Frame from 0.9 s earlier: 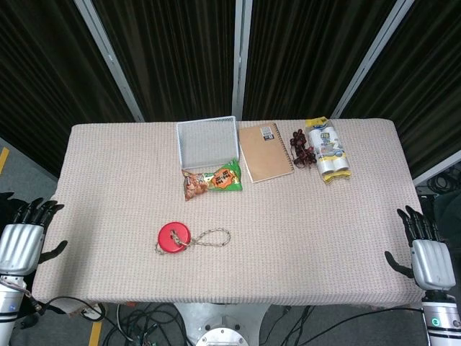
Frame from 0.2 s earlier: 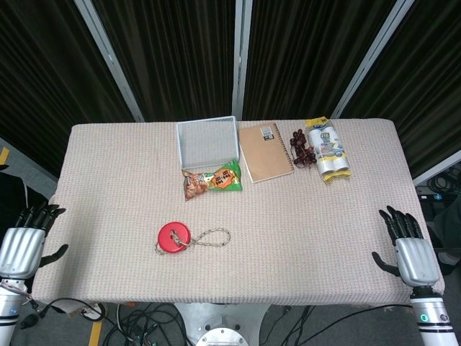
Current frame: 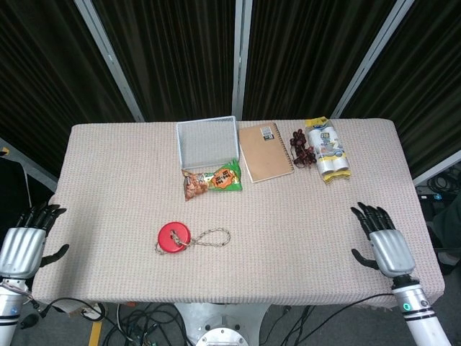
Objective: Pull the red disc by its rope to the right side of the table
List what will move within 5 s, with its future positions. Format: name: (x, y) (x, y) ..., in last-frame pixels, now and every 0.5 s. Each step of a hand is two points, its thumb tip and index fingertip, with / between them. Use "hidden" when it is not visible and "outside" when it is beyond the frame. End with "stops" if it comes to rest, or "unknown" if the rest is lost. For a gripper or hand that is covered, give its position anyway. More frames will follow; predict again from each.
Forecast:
red disc: (174, 237) (174, 237) (174, 237) (174, 237) (174, 237) (174, 237) (180, 236) (217, 232) (319, 224) (358, 222) (362, 221)
beige braided rope: (197, 239) (197, 239) (197, 239) (197, 240) (198, 241) (202, 243) (215, 238) (266, 227) (378, 220) (389, 221) (376, 220)
left robot hand: (68, 246)/(66, 210) (61, 247)/(58, 211) (45, 250)/(40, 213) (44, 251)/(39, 214) (43, 252)/(38, 215) (42, 253)/(38, 217) (44, 253)/(39, 218) (49, 253)/(45, 218) (56, 252)/(52, 218) stops
right robot hand: (353, 250)/(352, 208) (267, 248)/(243, 215) (238, 255)/(210, 231) (240, 256)/(213, 233) (238, 254)/(214, 232) (237, 249)/(221, 237) (255, 236)/(249, 231) (296, 226)/(292, 221) outside (413, 221)/(410, 213) (380, 217)/(379, 206)

